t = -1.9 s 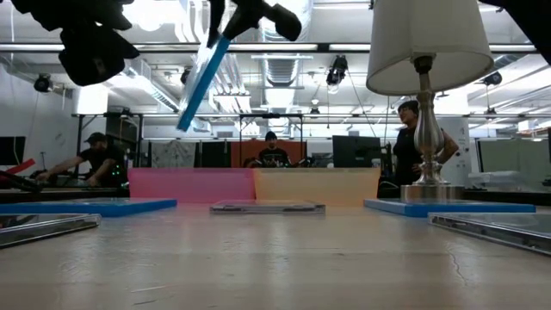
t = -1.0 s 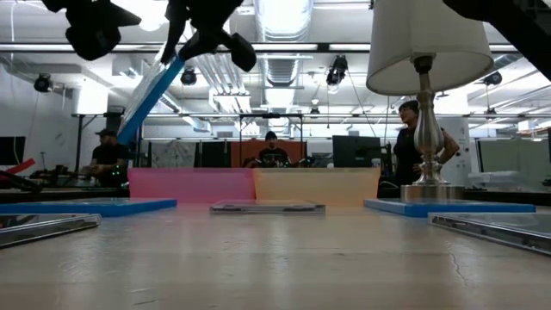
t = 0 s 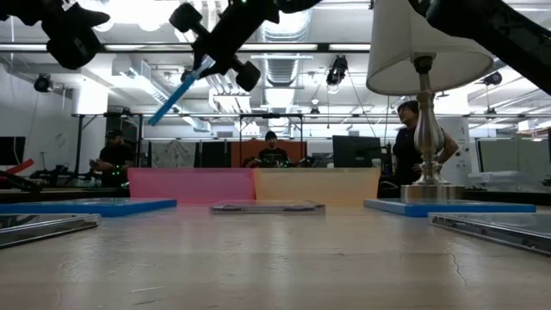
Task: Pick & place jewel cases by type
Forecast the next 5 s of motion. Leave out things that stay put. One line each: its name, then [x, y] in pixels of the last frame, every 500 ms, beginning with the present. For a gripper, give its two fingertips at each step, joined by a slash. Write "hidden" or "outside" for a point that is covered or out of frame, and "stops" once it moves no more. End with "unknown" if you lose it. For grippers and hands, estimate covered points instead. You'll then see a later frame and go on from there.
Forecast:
blue translucent disc case: [181, 90] [207, 104] [234, 117] [260, 120] [282, 116] [296, 106] [308, 95] [307, 98] [305, 134] [302, 141] [312, 151]
robot's left gripper: [111, 31]/[100, 12] [106, 33]/[95, 14] [102, 36]/[89, 16] [99, 40]/[87, 21] [92, 40]/[78, 21] [85, 38]/[69, 18] [88, 43]/[74, 22] [102, 48]/[91, 29] [102, 48]/[91, 30] [100, 50]/[90, 32] [100, 53]/[89, 35]
robot's right gripper: [194, 77]/[195, 78] [211, 101]/[213, 102] [241, 110]/[243, 111] [274, 98]/[276, 99] [288, 95]/[289, 96] [297, 80]/[299, 80] [300, 72]/[301, 71] [305, 90]/[305, 88] [303, 128]/[303, 126] [302, 133]/[302, 131] [312, 138]/[312, 137]

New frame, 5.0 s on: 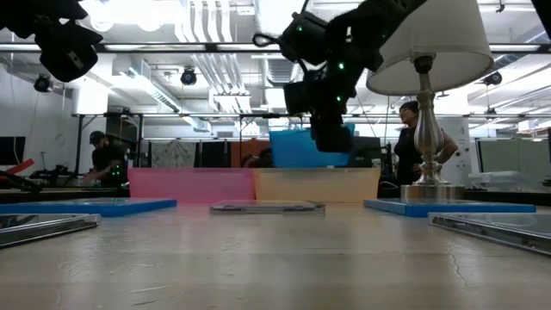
blue translucent disc case: [312, 151] [312, 163] [310, 169] [308, 177] [310, 191] [308, 200] stops
robot's left gripper: [100, 53]/[89, 35] [101, 53]/[90, 36] [102, 53]/[91, 36] [103, 54]/[92, 36] [100, 53]/[89, 35] [100, 53]/[89, 35] [101, 53]/[91, 35] [118, 38]/[113, 18] [141, 48]/[141, 28] [183, 33]/[185, 12] [207, 40]/[212, 20]
robot's right gripper: [312, 138]/[312, 137] [312, 152]/[312, 151] [312, 158]/[311, 155] [311, 167]/[309, 161] [308, 166]/[305, 158] [293, 123]/[293, 117] [252, 37]/[259, 38] outside/[283, 8] [300, 19]/[312, 27] [351, 56]/[364, 58] [392, 88]/[405, 90]

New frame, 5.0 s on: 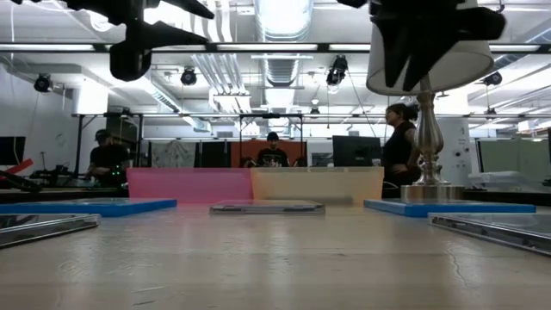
robot's left gripper: [207, 40]/[212, 20] [249, 39]/[255, 19] [328, 44]/[337, 24] [360, 89]/[372, 73] [348, 127]/[361, 114] [354, 153]/[368, 141] [375, 151]/[391, 133] [368, 159]/[395, 129] [364, 167]/[391, 138] [361, 172]/[388, 143] [357, 186]/[385, 159]
robot's right gripper: [392, 88]/[405, 90] [428, 88]/[440, 90] [452, 103]/[481, 112] [466, 117]/[496, 130] [463, 150]/[494, 166] [465, 167]/[495, 182] [457, 163]/[489, 181] [466, 171]/[488, 182] [478, 177]/[485, 180] [486, 183]/[486, 183] [497, 196]/[497, 196]

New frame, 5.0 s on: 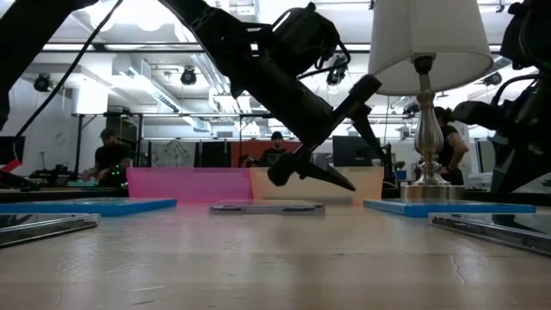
blue translucent disc case: [443, 207] [443, 207] [443, 207] [443, 207] [443, 207] [443, 207] [445, 208] [440, 208] [445, 193] [448, 188] [444, 176]
robot's left gripper: [357, 186]/[385, 159] [359, 179]/[386, 153] [369, 197]/[395, 170] [373, 191]/[399, 164] [358, 181]/[388, 161] [376, 202]/[407, 180] [371, 208]/[404, 188] [375, 205]/[409, 185] [381, 171]/[414, 147] [384, 165]/[417, 140] [421, 133]/[450, 98]
robot's right gripper: [497, 196]/[497, 196] [493, 202]/[493, 202] [493, 202]/[493, 202] [493, 202]/[493, 202] [491, 202]/[491, 202] [491, 205]/[491, 205] [488, 211]/[488, 211] [480, 215]/[480, 215] [482, 214]/[482, 214] [481, 213]/[481, 213] [476, 211]/[476, 211]

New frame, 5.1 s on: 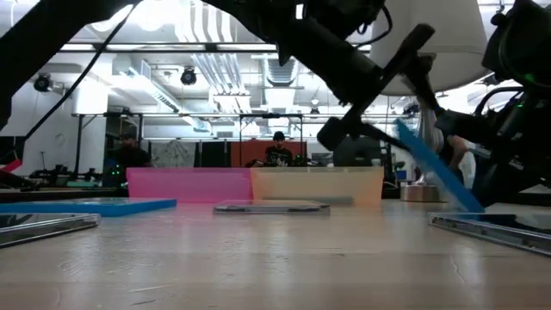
blue translucent disc case: [442, 172] [440, 178] [442, 177] [428, 171] [378, 145] [356, 106] [331, 71] [305, 33] [277, 2] [252, 2] hidden
robot's left gripper: [416, 139]/[445, 106] [397, 158]/[425, 134] [400, 156]/[410, 148] [397, 152]/[399, 151] [356, 123]/[357, 122] [336, 86]/[337, 85] [316, 52]/[316, 52] [278, 19]/[278, 18] outside outside outside
robot's right gripper: [476, 211]/[476, 211] [476, 211]/[476, 211] [476, 211]/[476, 211] [476, 209]/[476, 209] [471, 194]/[471, 194] [476, 197]/[476, 198] stops

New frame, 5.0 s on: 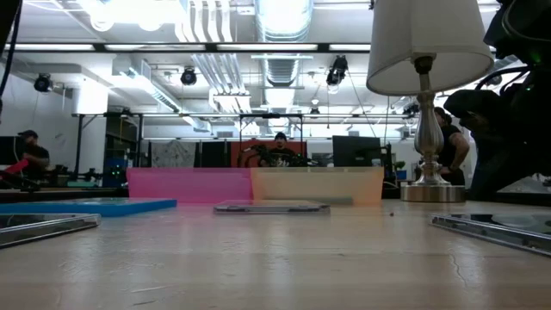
blue translucent disc case: hidden [300, 1] hidden hidden hidden hidden hidden hidden [267, 19] [295, 66] [307, 102]
robot's left gripper: outside outside outside outside outside outside outside outside outside [269, 61]/[269, 61] [288, 101]/[289, 101]
robot's right gripper: [477, 198]/[477, 198] [476, 198]/[476, 198] [470, 194]/[470, 194] [467, 193]/[467, 193] [462, 189]/[462, 189] stops

